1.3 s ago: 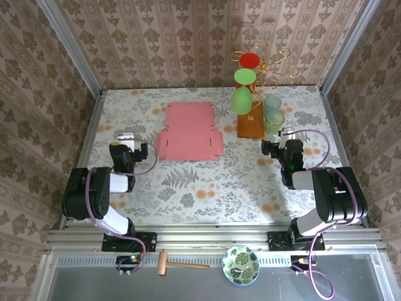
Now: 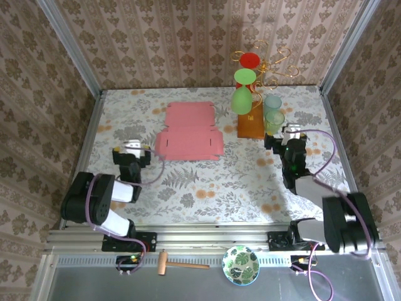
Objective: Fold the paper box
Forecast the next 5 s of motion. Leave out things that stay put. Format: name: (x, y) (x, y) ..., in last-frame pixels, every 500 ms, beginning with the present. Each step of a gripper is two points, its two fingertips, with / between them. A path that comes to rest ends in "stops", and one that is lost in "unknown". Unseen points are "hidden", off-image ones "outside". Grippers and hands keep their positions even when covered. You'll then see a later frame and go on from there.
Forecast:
pink and white paper box: (190, 132) (190, 131) (191, 131) (192, 130) (193, 128) (193, 126) (193, 126) (195, 129) (200, 135) (206, 142) (209, 133)
robot's left gripper: (120, 147)/(142, 146) (113, 126)/(128, 110) (162, 168)/(171, 152) (175, 158)/(176, 154) (179, 142)/(179, 142) (181, 143)/(181, 143) (177, 142)/(177, 142) (178, 143)/(178, 143) (166, 143)/(166, 134) (135, 141)/(137, 133) (146, 141)/(149, 133)
robot's right gripper: (271, 132)/(294, 133) (293, 98)/(305, 109) (252, 147)/(258, 158) (249, 150)/(253, 161) (241, 154)/(244, 163) (213, 142)/(214, 152) (200, 139)/(201, 148) (194, 138)/(194, 142) (198, 134)/(198, 134) (222, 129)/(222, 129) (223, 134)/(223, 134)

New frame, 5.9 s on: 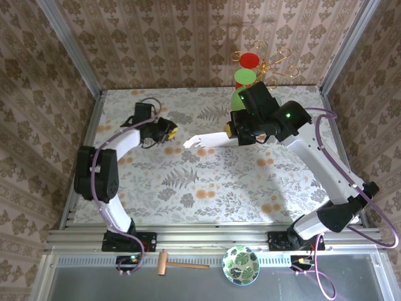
pink and white paper box: (212, 139) (212, 134) (212, 129) (211, 132) (211, 134) (210, 152) (209, 157) (206, 156) stops
robot's left gripper: (175, 132)/(177, 129) (197, 150)/(198, 148) (180, 146)/(181, 142) (186, 123)/(188, 119) (200, 146)/(201, 142) (187, 151)/(188, 147) (156, 134)/(158, 128) (167, 130)/(170, 123) (173, 131)/(177, 124) (178, 131)/(182, 124) (180, 128)/(182, 124)
robot's right gripper: (229, 132)/(229, 132) (228, 123)/(228, 123) (222, 118)/(222, 118) (222, 120)/(222, 120) (220, 112)/(220, 112) (212, 113)/(212, 113) (207, 122)/(207, 122) stops

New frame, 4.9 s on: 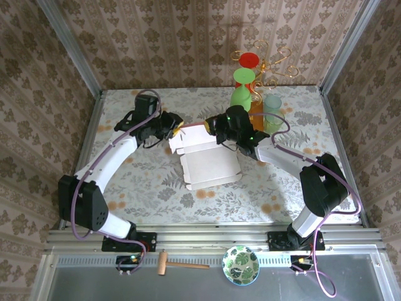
pink and white paper box: (206, 156) (204, 157) (206, 157) (204, 156) (203, 155) (204, 156) (206, 155) (209, 153) (210, 156) (213, 161) (216, 164)
robot's left gripper: (179, 128)/(182, 123) (178, 128)/(180, 125) (153, 154)/(153, 154) (170, 158)/(170, 156) (175, 152)/(175, 149) (177, 153)/(178, 148) (175, 160)/(179, 155) (161, 165)/(165, 159) (156, 156)/(158, 154) (166, 152)/(169, 152) (178, 151)/(181, 152)
robot's right gripper: (205, 123)/(205, 123) (205, 124)/(205, 124) (208, 125)/(208, 125) (209, 125)/(209, 125) (210, 122)/(210, 122) (212, 121)/(212, 121) (211, 122)/(211, 122) (210, 123)/(210, 123) (209, 130)/(209, 130) (210, 131)/(210, 131) (211, 133)/(211, 133)

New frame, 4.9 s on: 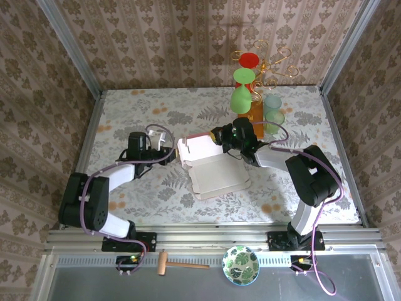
pink and white paper box: (215, 164) (218, 164) (219, 164) (219, 164) (220, 164) (221, 162) (221, 162) (220, 162) stops
robot's left gripper: (174, 151)/(177, 152) (185, 151)/(188, 152) (188, 150)/(191, 152) (188, 149)/(193, 152) (189, 149)/(194, 151) (190, 147)/(194, 149) (190, 146)/(196, 149) stops

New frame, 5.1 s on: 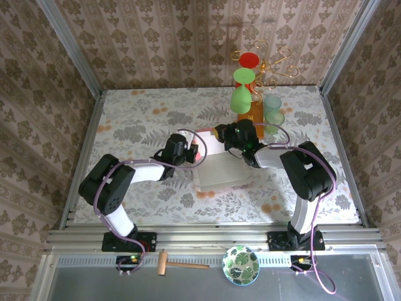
pink and white paper box: (221, 159) (221, 163) (221, 167) (220, 167) (219, 167) (218, 167) (212, 165) (199, 159) (197, 155) (196, 159) (197, 159)
robot's left gripper: (192, 145)/(195, 146) (192, 147)/(197, 148) (191, 152)/(198, 155) (191, 153)/(195, 155) (190, 154)/(192, 154) (188, 156)/(191, 157) (186, 154)/(187, 154) (168, 152)/(169, 152) (167, 149)/(167, 149) (167, 155)/(167, 155) (168, 157)/(169, 157)
robot's right gripper: (213, 129)/(213, 129) (215, 133)/(215, 133) (215, 138)/(215, 138) (214, 139)/(214, 139) (214, 139)/(214, 139) (213, 140)/(213, 140) (214, 139)/(214, 142) (227, 127)/(229, 138) (233, 117)/(242, 125) (221, 124)/(229, 129) (218, 125)/(226, 133)

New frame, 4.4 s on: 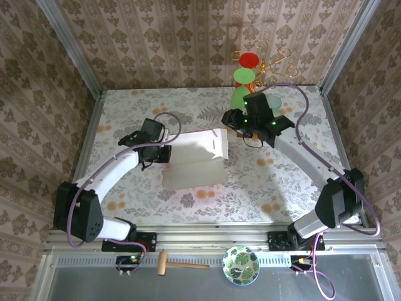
robot's left gripper: (166, 156)/(166, 156) (168, 156)/(169, 156) (168, 155)/(169, 155) (169, 155)/(170, 156) (170, 155)/(171, 155) (169, 152)/(170, 152) (170, 149)/(171, 149) stops
robot's right gripper: (224, 120)/(233, 125) (218, 126)/(226, 133) (215, 125)/(223, 133) (214, 128)/(218, 134) (218, 131)/(218, 131) (235, 136)/(241, 144) (229, 153)/(236, 162) (223, 148)/(229, 156) (223, 145)/(228, 154) (226, 145)/(232, 158) (226, 142)/(230, 155)

